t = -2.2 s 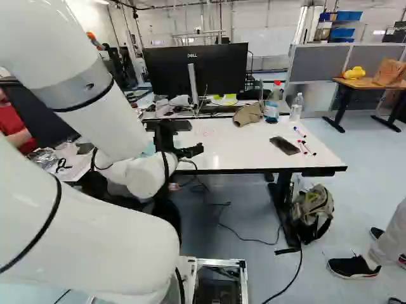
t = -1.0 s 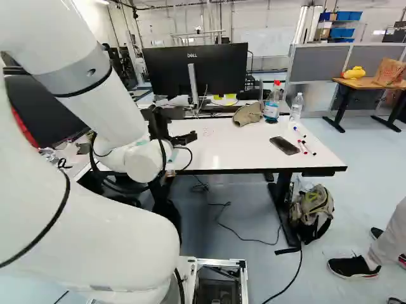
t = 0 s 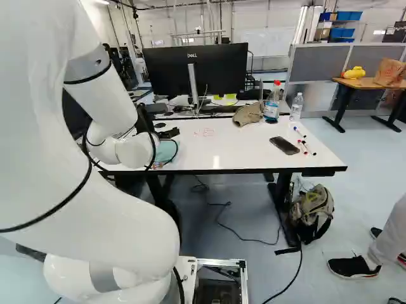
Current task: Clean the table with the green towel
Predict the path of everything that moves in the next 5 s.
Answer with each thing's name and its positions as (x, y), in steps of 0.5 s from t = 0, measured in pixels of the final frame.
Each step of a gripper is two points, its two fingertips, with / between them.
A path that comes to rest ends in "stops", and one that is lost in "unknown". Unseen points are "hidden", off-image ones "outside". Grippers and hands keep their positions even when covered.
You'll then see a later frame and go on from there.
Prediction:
green towel: (154, 152) (154, 152) (154, 152) (154, 152) (155, 151) (156, 150) (159, 148) (171, 140) (182, 130) (193, 124) (199, 121)
robot's right gripper: (149, 134)/(177, 131) (148, 139)/(174, 136) (148, 147)/(173, 142) (147, 153)/(173, 149) (154, 153)/(168, 150) (160, 152)/(162, 151) (165, 144)/(168, 144) (174, 134)/(177, 134) (183, 125)/(185, 125) (192, 118)/(195, 118) (200, 115)/(203, 115)

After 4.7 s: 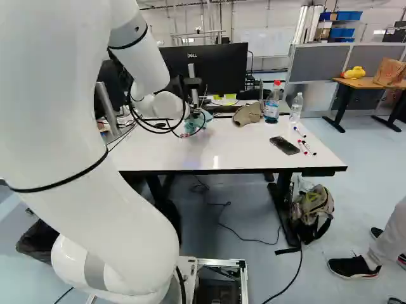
green towel: (197, 122) (201, 121) (202, 122) (202, 127) (202, 131) (203, 133) (203, 133) (205, 133) (208, 132) (211, 130) (214, 128)
robot's right gripper: (196, 116)/(199, 116) (201, 113)/(204, 113) (202, 116)/(204, 116) (202, 122)/(205, 122) (203, 128)/(205, 128) (203, 131)/(205, 131) (203, 132)/(205, 133) (204, 134)/(206, 134) (212, 133)/(215, 133) (220, 131)/(222, 131) (220, 127)/(222, 127)

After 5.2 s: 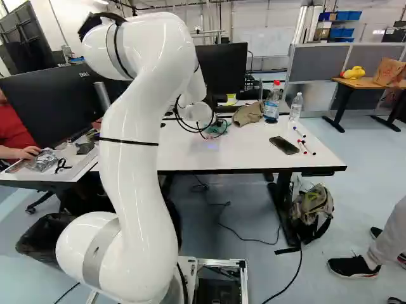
green towel: (215, 127) (210, 129) (205, 130) (200, 132) (197, 135) (203, 134) (210, 131) (215, 129) (211, 127) (205, 126) (199, 128)
robot's right gripper: (219, 126)/(221, 126) (212, 125)/(214, 125) (206, 128)/(208, 128) (200, 131)/(202, 131) (197, 135)/(199, 135) (205, 134)/(207, 134) (213, 132)/(215, 132) (218, 128)/(220, 129) (215, 125)/(217, 126) (207, 125)/(209, 125) (200, 127)/(202, 127)

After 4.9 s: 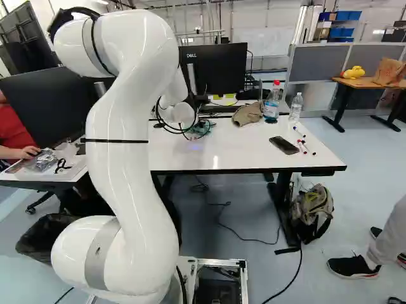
green towel: (200, 127) (196, 131) (196, 134) (200, 134) (206, 130) (214, 131) (223, 133) (230, 134) (229, 131) (222, 122) (213, 117)
robot's right gripper: (201, 127)/(204, 127) (196, 130)/(199, 130) (198, 134)/(200, 134) (199, 131)/(201, 131) (207, 125)/(209, 125) (215, 125)/(218, 125) (224, 127)/(227, 127) (232, 129)/(234, 129) (229, 125)/(232, 126) (221, 116)/(224, 116) (213, 111)/(215, 111)

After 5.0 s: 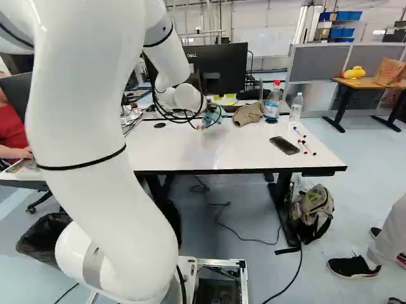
green towel: (213, 117) (205, 115) (200, 116) (199, 120) (199, 125) (199, 128) (199, 129) (199, 129) (204, 130) (207, 127) (203, 127)
robot's right gripper: (213, 111)/(215, 111) (205, 110)/(207, 110) (200, 111)/(202, 111) (200, 116)/(203, 116) (201, 122)/(203, 122) (201, 127)/(204, 127) (201, 127)/(204, 127) (201, 128)/(204, 128) (208, 128)/(210, 128) (212, 126)/(214, 126) (206, 125)/(208, 125)

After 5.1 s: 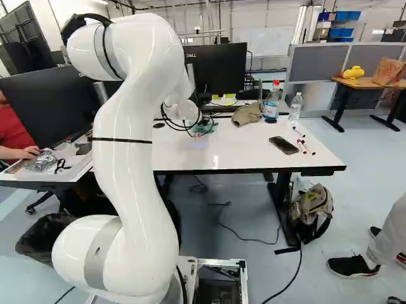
green towel: (202, 127) (200, 129) (201, 132) (208, 132) (215, 130) (217, 127) (213, 126) (209, 127) (208, 129) (208, 131) (213, 130)
robot's right gripper: (205, 125)/(207, 125) (201, 128)/(203, 128) (203, 132)/(206, 132) (211, 131)/(214, 132) (219, 129)/(221, 129) (222, 126)/(224, 126) (216, 123)/(218, 124) (211, 126)/(213, 126) (209, 129)/(211, 129) (210, 130)/(212, 130) (213, 125)/(215, 125)

